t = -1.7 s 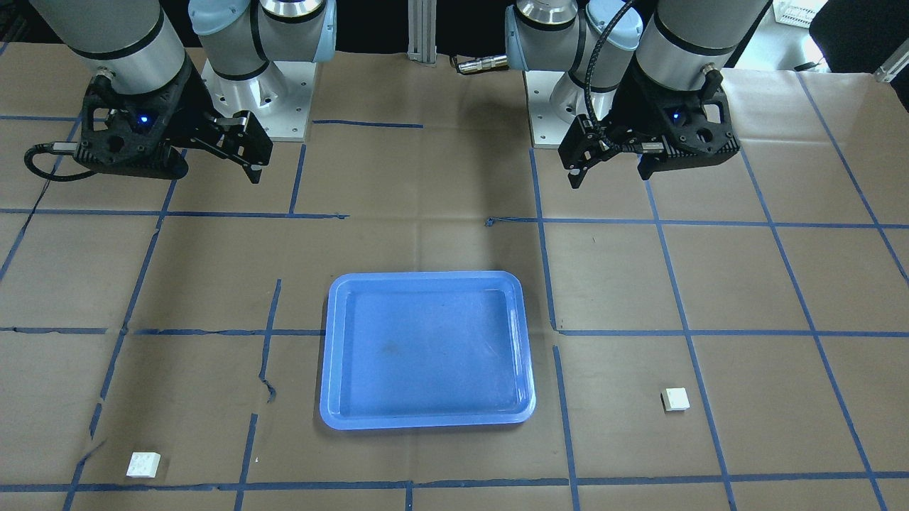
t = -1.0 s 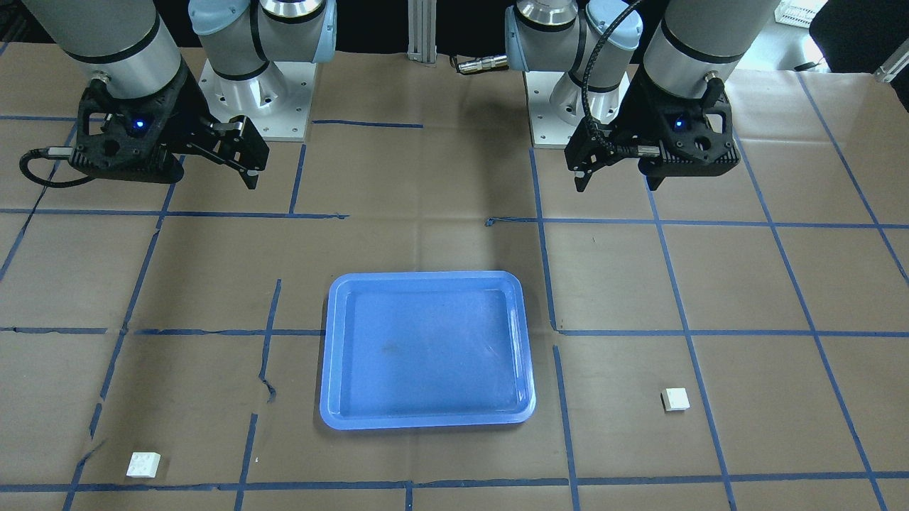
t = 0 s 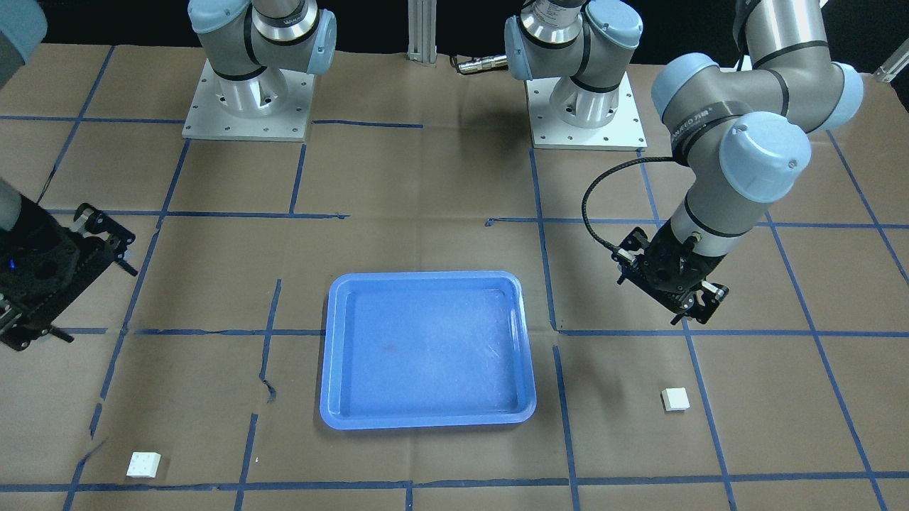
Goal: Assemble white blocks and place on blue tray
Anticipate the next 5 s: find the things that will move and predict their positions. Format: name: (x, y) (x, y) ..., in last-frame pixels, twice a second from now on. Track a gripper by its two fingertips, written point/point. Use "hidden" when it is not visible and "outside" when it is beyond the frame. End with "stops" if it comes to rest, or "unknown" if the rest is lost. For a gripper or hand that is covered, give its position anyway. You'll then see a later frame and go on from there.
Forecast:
white block: (676, 399) (676, 399) (676, 399) (676, 399) (676, 399) (648, 382) (616, 363) (585, 344) (523, 344) (455, 347) (440, 348)
white block: (143, 464) (143, 464) (143, 464) (143, 464) (143, 464) (143, 464) (143, 464) (143, 464) (136, 464) (127, 464) (180, 422)
robot's left gripper: (669, 316)/(619, 281) (686, 367)/(661, 318) (700, 398)/(681, 348) (693, 421)/(675, 370) (684, 423)/(670, 376) (681, 411)/(676, 391) (679, 391)/(674, 371) (590, 355)/(586, 334) (497, 352)/(495, 332) (447, 358)/(447, 339) (442, 359)/(441, 339)
robot's right gripper: (131, 274)/(71, 333) (71, 370)/(37, 448) (83, 407)/(63, 483) (113, 426)/(97, 494) (134, 433)/(119, 496) (137, 430)/(123, 493) (141, 437)/(126, 497) (146, 445)/(135, 489) (145, 453)/(139, 480) (132, 455)/(125, 481) (166, 407)/(160, 432)

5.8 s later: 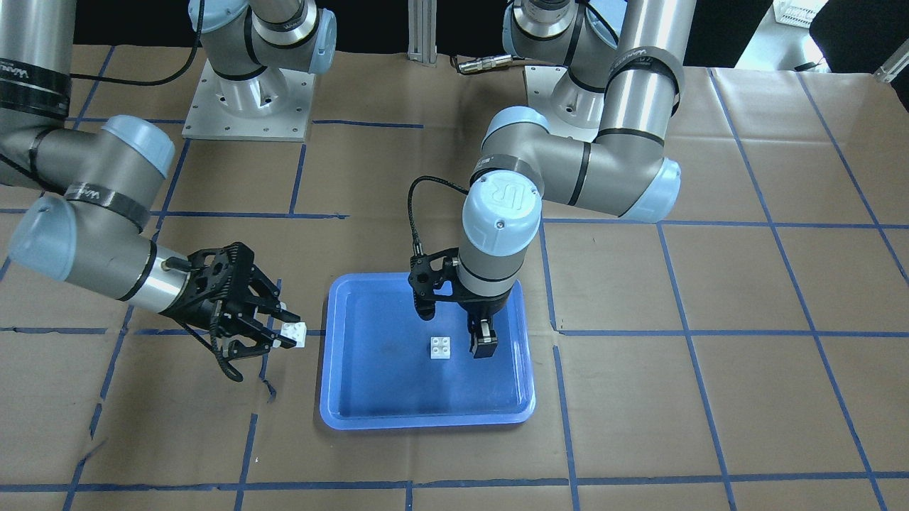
white block: (293, 335) (349, 343) (405, 350) (413, 350) (419, 349) stops
robot's left gripper: (474, 347)/(467, 302) (547, 258)/(527, 212) (591, 208)/(543, 172) (640, 205)/(571, 199) (656, 208)/(587, 209) (656, 218)/(585, 217) (649, 206)/(579, 203) (655, 205)/(584, 201) stops
robot's right gripper: (300, 324)/(297, 344) (376, 327)/(373, 347) (411, 341)/(408, 360) (420, 340)/(417, 359) (423, 339)/(421, 357) (428, 335)/(426, 354) (428, 335)/(426, 353) (428, 335)/(426, 354) (428, 335)/(426, 355) (428, 332)/(426, 358) (425, 328)/(414, 373)

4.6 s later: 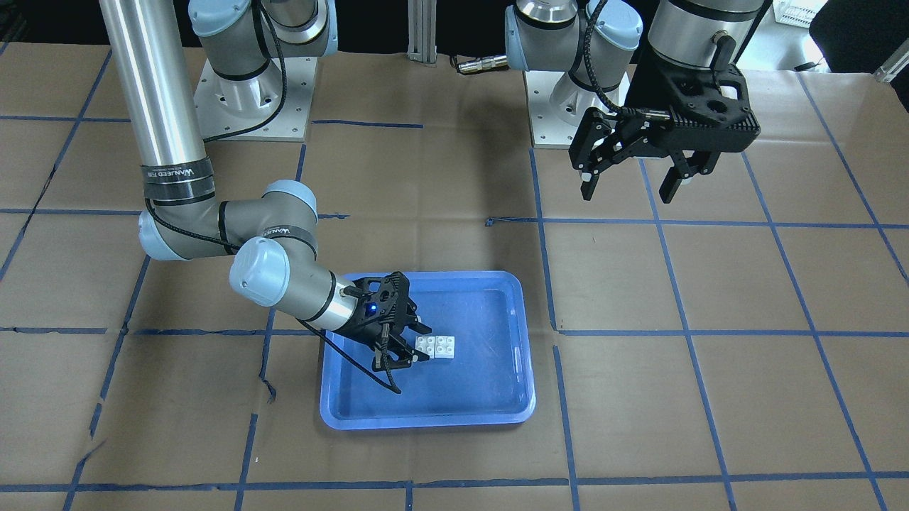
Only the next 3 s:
robot's right gripper: (428, 331)/(425, 359) (421, 328)/(406, 377) (389, 327)/(351, 372) (334, 295)/(278, 325) (269, 223)/(200, 239) (236, 182)/(161, 188) (240, 174)/(165, 177)

